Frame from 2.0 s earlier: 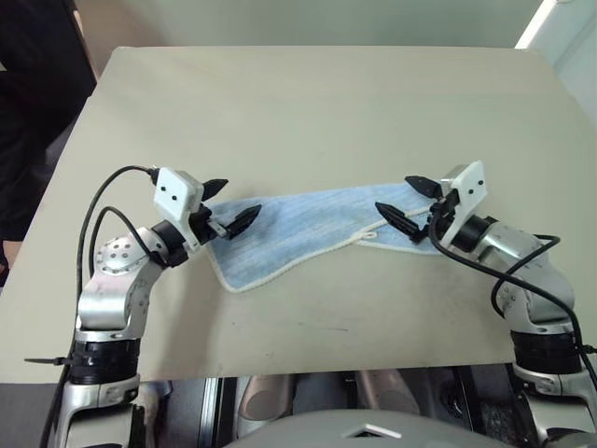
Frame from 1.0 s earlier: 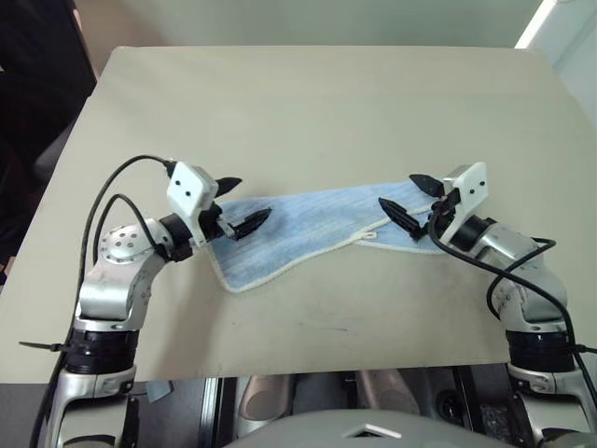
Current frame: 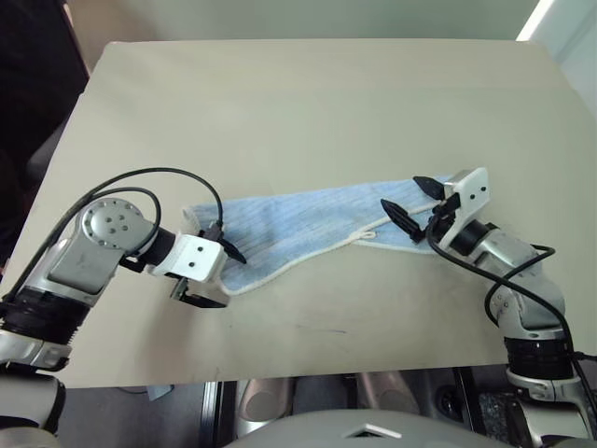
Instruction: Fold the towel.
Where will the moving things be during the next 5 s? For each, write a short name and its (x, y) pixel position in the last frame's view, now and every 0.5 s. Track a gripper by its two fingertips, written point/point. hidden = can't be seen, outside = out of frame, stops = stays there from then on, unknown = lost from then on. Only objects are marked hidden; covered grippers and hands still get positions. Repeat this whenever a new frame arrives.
light blue towel: (314, 223) (314, 223) (314, 223) (314, 223) (314, 223) (314, 223) (314, 223) (324, 219) (350, 210) (359, 73) (347, 165)
left gripper: (246, 262)/(227, 305) (238, 282)/(235, 287) (233, 277)/(231, 283) (236, 276)/(234, 282) (237, 276)/(235, 282) (239, 276)/(237, 281) (240, 275)/(238, 281) (243, 254)/(242, 259) (255, 200)/(254, 204) (194, 0)/(197, 0) (201, 167)/(201, 170)
right gripper: (413, 177)/(381, 200) (434, 167)/(399, 189) (471, 162)/(439, 196) (460, 161)/(438, 201) (462, 161)/(444, 201) (462, 160)/(447, 199) (465, 158)/(450, 197) (459, 166)/(451, 189) (465, 174)/(464, 178) (543, 41)/(539, 49) (488, 207)/(488, 211)

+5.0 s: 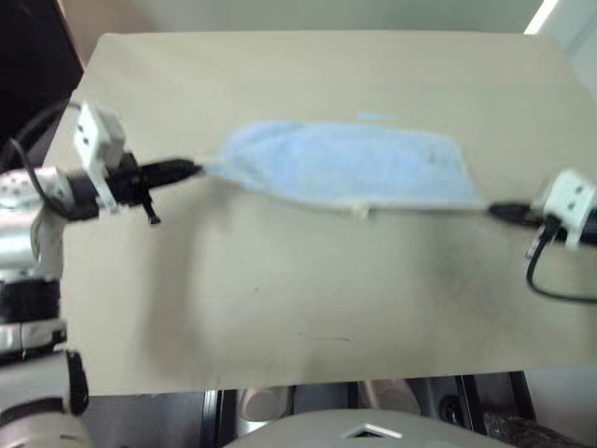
light blue towel: (347, 165) (334, 194) (331, 198) (329, 196) (328, 196) (328, 196) (337, 196) (379, 198) (359, 197) (343, 197) (343, 197)
left gripper: (201, 167)/(201, 170) (186, 180)/(186, 184) (201, 175)/(201, 178) (196, 157)/(212, 177) (183, 140)/(207, 163) (221, 152)/(241, 180) (253, 166)/(268, 196) (260, 172)/(275, 201) (268, 176)/(282, 205) (274, 182)/(288, 211) (263, 189)/(283, 208)
right gripper: (488, 207)/(488, 211) (485, 212)/(485, 215) (462, 181)/(461, 186) (476, 158)/(461, 181) (492, 189)/(467, 201) (452, 217)/(442, 203) (449, 220)/(439, 190) (505, 209)/(502, 202) (434, 205)/(432, 204) (384, 190)/(373, 203) (402, 182)/(393, 188)

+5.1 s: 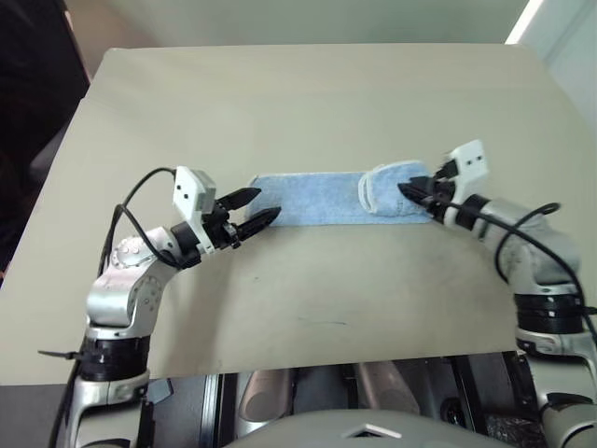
light blue towel: (343, 197) (343, 197) (346, 198) (349, 200) (346, 201) (305, 189) (310, 186) (334, 190) (338, 194) stops
left gripper: (261, 190)/(282, 207) (250, 231)/(275, 228) (262, 223)/(273, 205) (263, 221)/(277, 191) (261, 211)/(268, 194) (217, 167)/(218, 161) (299, 158)/(299, 154) (368, 169)/(379, 171) (364, 171)/(390, 181) (343, 165)/(371, 176) (296, 153)/(305, 157)
right gripper: (406, 180)/(397, 185) (382, 186)/(381, 189) (390, 136)/(388, 139) (390, 128)/(388, 131) (387, 165)/(385, 167) (392, 186)/(390, 189) (403, 191)/(401, 193) (410, 193)/(408, 195) (413, 192)/(411, 194) (404, 183)/(402, 186) (369, 165)/(368, 167)

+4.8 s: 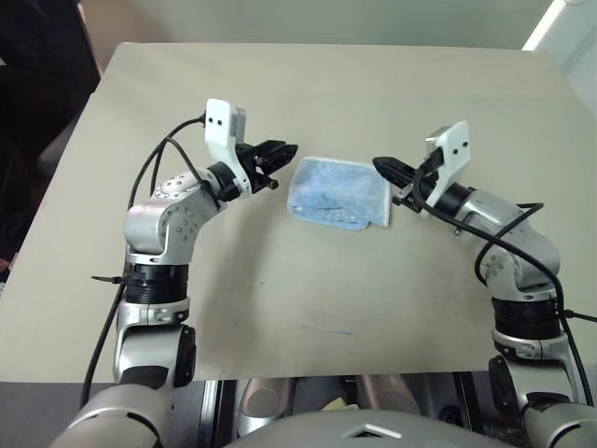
light blue towel: (340, 195) (338, 194) (335, 194) (333, 193) (333, 193) (328, 193) (337, 189) (392, 166) (513, 178) (539, 192) (538, 195)
left gripper: (286, 143)/(298, 147) (310, 169)/(315, 172) (312, 194)/(314, 197) (282, 174)/(284, 176) (269, 178)/(271, 181) (270, 180)/(272, 183) (273, 181)/(275, 184) (276, 182)/(278, 185) (291, 186)/(293, 189) (293, 190)/(294, 192) (296, 190)/(298, 193)
right gripper: (374, 158)/(372, 161) (362, 175)/(361, 178) (358, 193)/(356, 196) (379, 182)/(370, 187) (377, 192)/(370, 191) (347, 198)/(340, 194) (348, 193)/(343, 188) (407, 168)/(404, 163) (514, 183)/(511, 177) (532, 212)/(529, 181) (565, 231)/(569, 197)

